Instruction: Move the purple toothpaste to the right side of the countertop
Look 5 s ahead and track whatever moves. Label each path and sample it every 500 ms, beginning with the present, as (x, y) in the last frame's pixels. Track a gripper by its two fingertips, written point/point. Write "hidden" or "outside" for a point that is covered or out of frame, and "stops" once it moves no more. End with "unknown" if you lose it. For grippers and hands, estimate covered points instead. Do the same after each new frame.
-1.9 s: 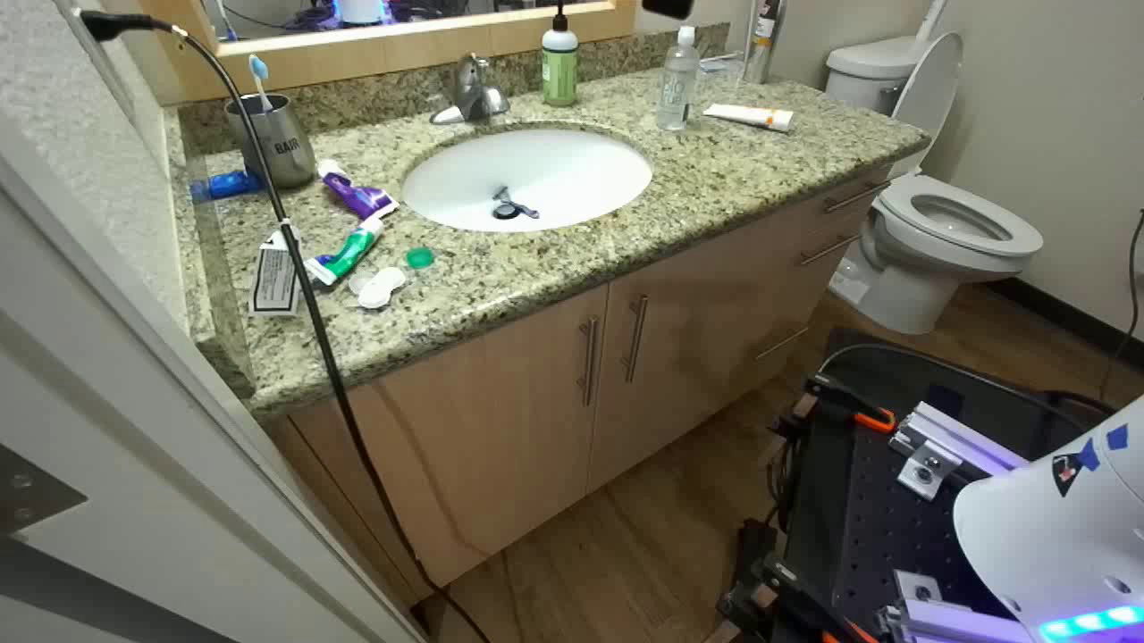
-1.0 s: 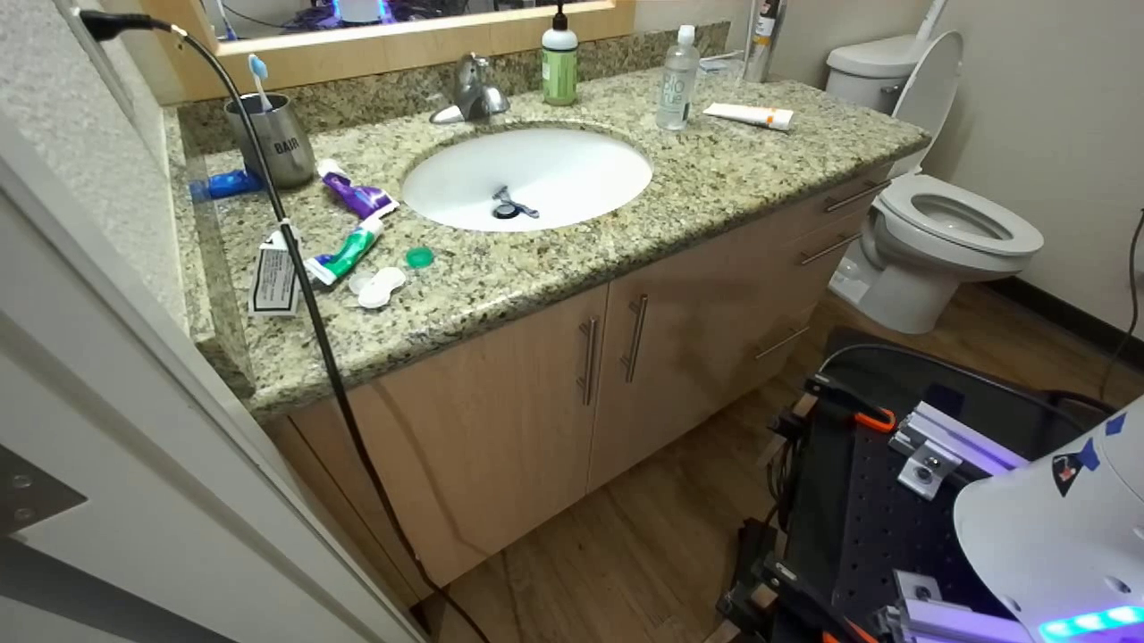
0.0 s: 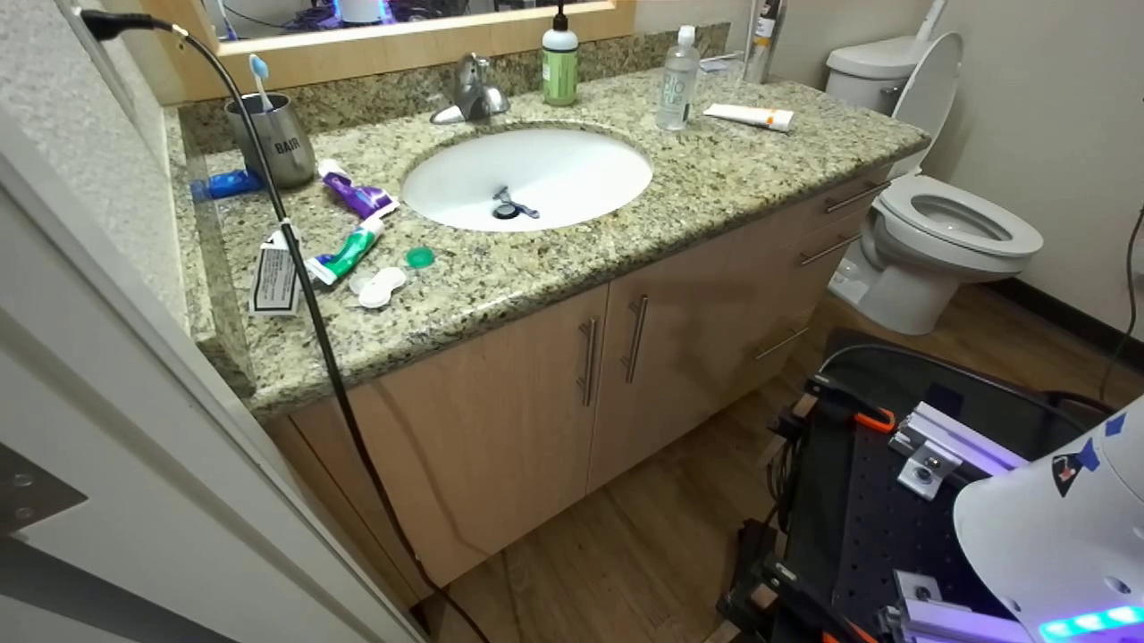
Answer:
gripper: outside (608, 14)/(511, 0) (533, 13)/(446, 11) outside (468, 28)/(411, 51) (461, 46)/(415, 82) (464, 26)/(420, 52) (467, 67)/(429, 96) (436, 81)/(393, 106) (390, 160)/(350, 191) (393, 181)/(354, 211)

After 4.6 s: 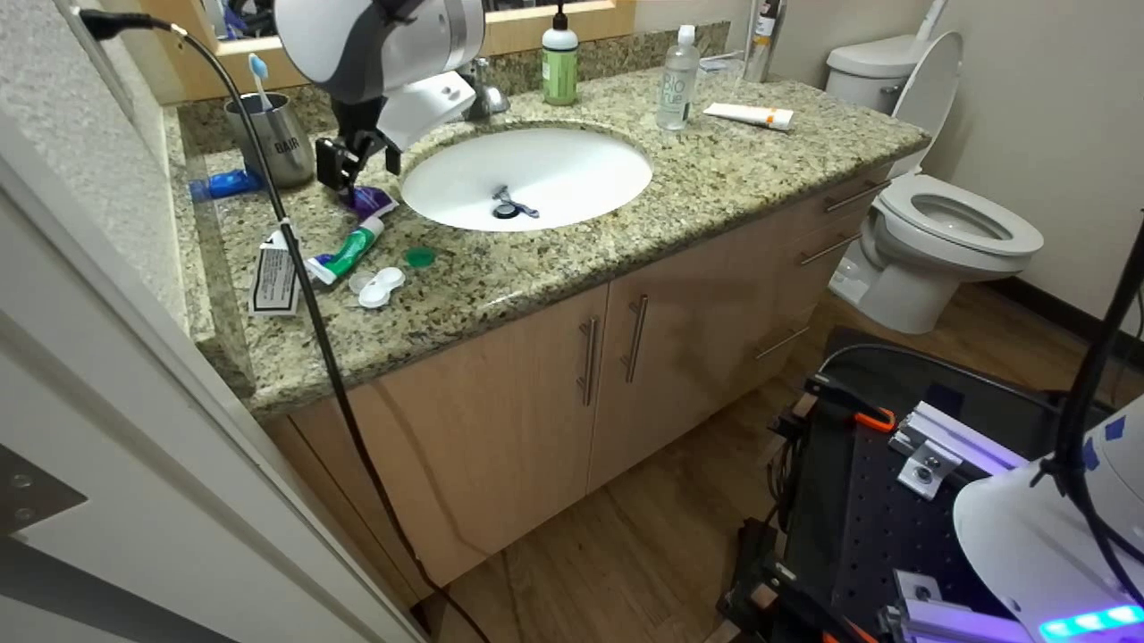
purple toothpaste tube: (357, 193) (372, 185) (386, 176) (411, 144) (461, 50) hidden hidden hidden hidden hidden (725, 9)
gripper: (391, 171)/(351, 202) (392, 183)/(357, 211) (375, 190)/(358, 204) (430, 160)/(425, 164) (478, 23)/(473, 25) outside outside outside outside outside (725, 28)/(723, 25)

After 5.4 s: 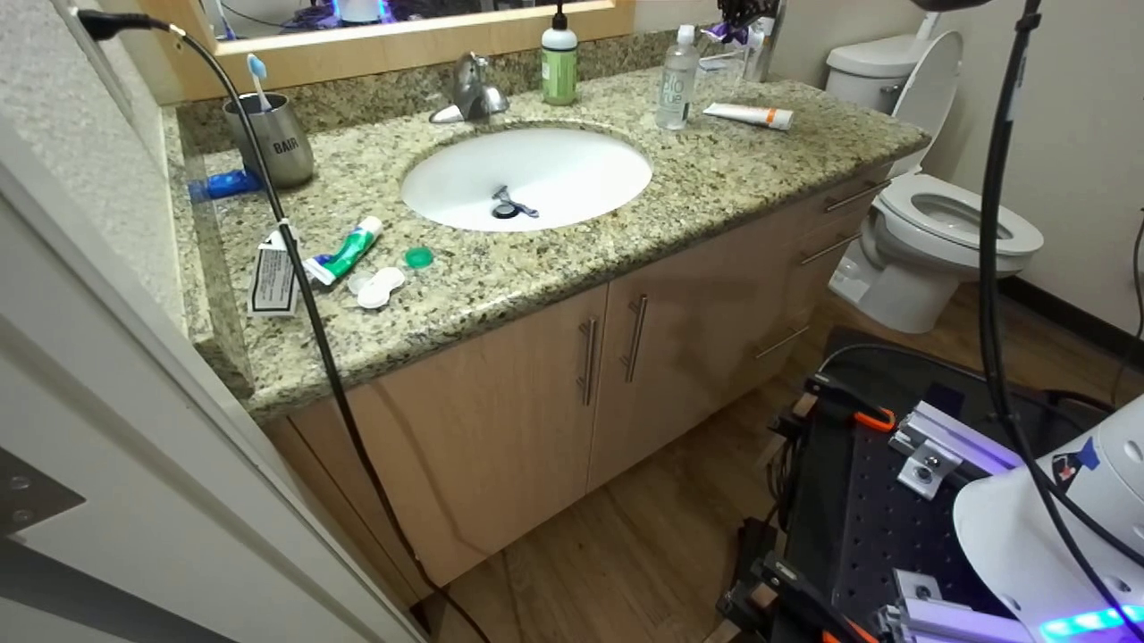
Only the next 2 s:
purple toothpaste tube: (735, 30) (765, 69) (760, 82) (750, 97) (750, 98)
gripper: (727, 40)/(725, 38) (758, 77)/(756, 76) (755, 89)/(755, 87) (748, 101)/(748, 90) (746, 35)/(743, 7)

